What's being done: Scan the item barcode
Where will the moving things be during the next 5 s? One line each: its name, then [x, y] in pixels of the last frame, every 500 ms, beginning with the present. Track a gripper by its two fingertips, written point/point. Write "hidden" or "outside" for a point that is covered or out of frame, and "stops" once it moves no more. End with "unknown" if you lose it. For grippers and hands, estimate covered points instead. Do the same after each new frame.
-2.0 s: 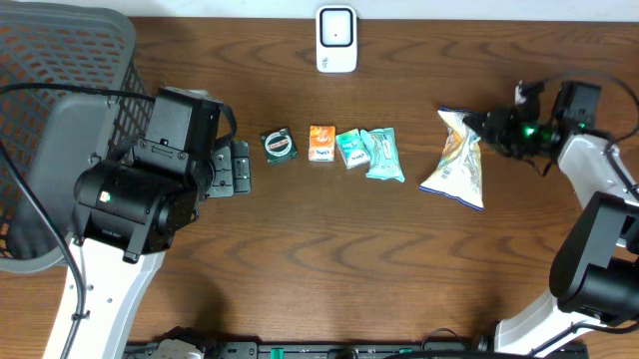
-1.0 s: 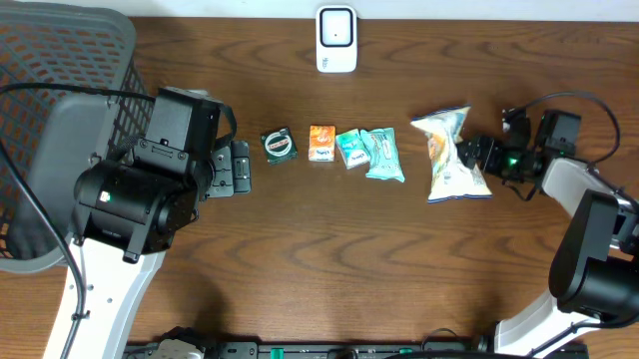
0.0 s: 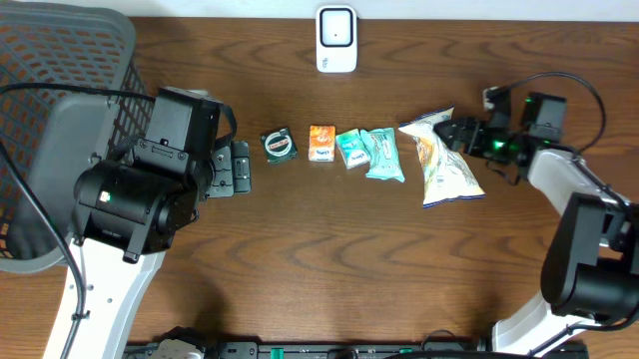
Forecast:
yellow and white snack bag: [440, 158] [445, 154] [447, 130] [429, 96] [393, 90] [385, 104] [414, 131] [440, 154] [450, 160] stops
robot's right gripper: [434, 127]/[459, 133] [433, 137]/[447, 138] [441, 119]/[441, 119] [421, 64]/[421, 64] [390, 63]/[390, 63] [362, 72]/[362, 72] [411, 104]/[411, 104] [444, 134]/[454, 136] [432, 123]/[464, 124] [403, 171]/[450, 164] [416, 179]/[459, 174]

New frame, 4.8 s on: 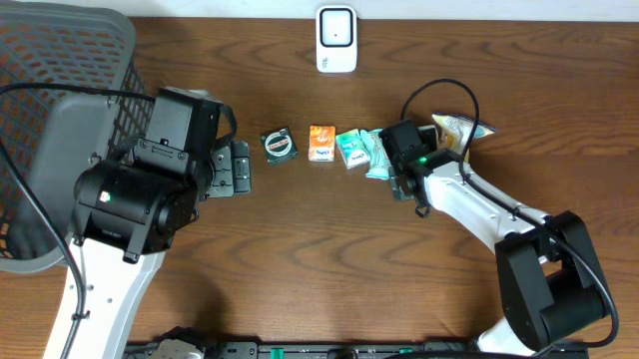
yellow and white snack bag: [451, 160] [450, 160] [450, 160] [435, 137] [430, 123] [457, 139] [464, 144] [459, 143] [477, 135] [442, 115] [455, 130]
robot's right gripper: [412, 181]/[458, 175] [427, 179]/[466, 176] [448, 178]/[448, 178] [409, 135]/[409, 135] [433, 135]/[433, 135] [470, 146]/[470, 146] [444, 128]/[475, 128] [439, 157]/[484, 147] [476, 147]/[476, 147] [431, 123]/[431, 123] [420, 144]/[421, 145]

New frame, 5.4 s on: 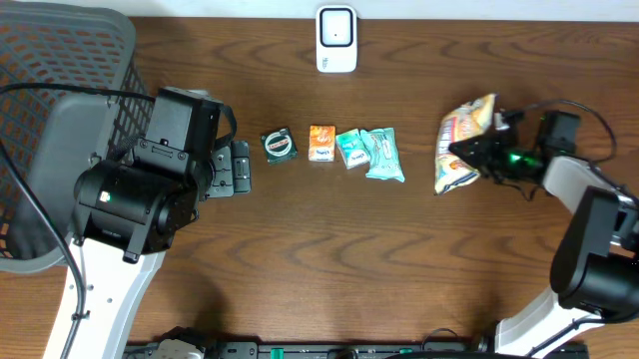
yellow and white snack bag: [464, 143] [474, 157] [474, 157] [474, 157] [468, 154] [451, 127] [428, 101] [434, 122] [458, 131] [452, 107] [444, 74]
robot's right gripper: [452, 147]/[455, 152] [480, 156]/[495, 171] [499, 121]/[524, 138] [483, 136]/[518, 154] [464, 143]/[484, 149] [465, 102]/[465, 102] [421, 74]/[421, 74] [457, 104]/[457, 104] [460, 118]/[484, 136] [449, 119]/[450, 119] [445, 62]/[445, 62]

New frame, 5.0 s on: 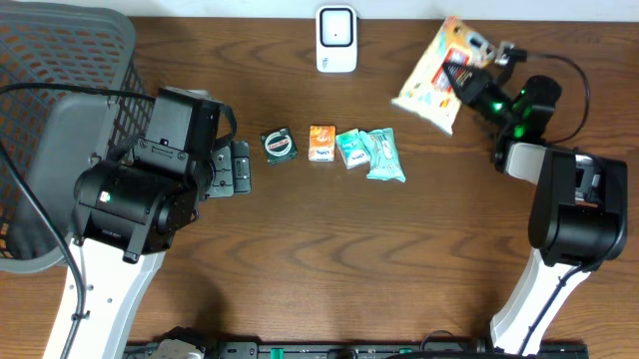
yellow and white snack bag: [444, 74] [379, 38] [349, 22] [334, 16] [335, 13] [403, 9] [510, 62] [616, 125] [616, 137] stops
robot's right gripper: [445, 62]/[445, 62] [386, 14]/[386, 14] outside outside outside outside [593, 21]/[593, 21] outside [560, 55]/[591, 79] [447, 94]/[482, 110] [393, 125]/[409, 128]

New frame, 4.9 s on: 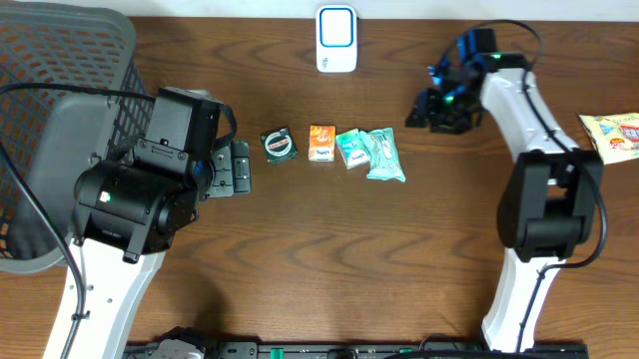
teal wipes pouch: [382, 154] [382, 154] [382, 154] [382, 154] [382, 154] [383, 153] [393, 151] stops
small teal tissue pack: [352, 149] [352, 149] [352, 149] [352, 151] [341, 152] [329, 152] stops
small orange tissue pack: [321, 143] [321, 143] [321, 143] [321, 143] [316, 142] [306, 141] stops
robot's right gripper: [404, 123]/[423, 127] [374, 138]/[382, 137] [363, 138]/[363, 138] [363, 139]/[363, 139] [353, 155]/[353, 155] [346, 159]/[349, 158] [356, 165]/[386, 158] [348, 162]/[390, 152] [346, 163]/[388, 152] [349, 166]/[391, 155] [332, 163]/[373, 152]

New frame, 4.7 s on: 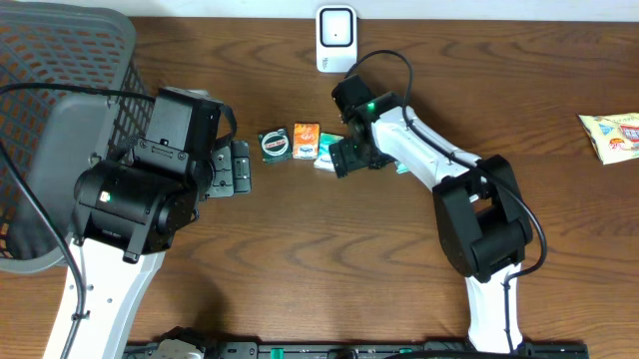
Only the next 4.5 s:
small orange tissue pack: [306, 141] [303, 136] [300, 131] stops
robot's right gripper: [341, 168]/[383, 156] [330, 160]/[371, 149] stops

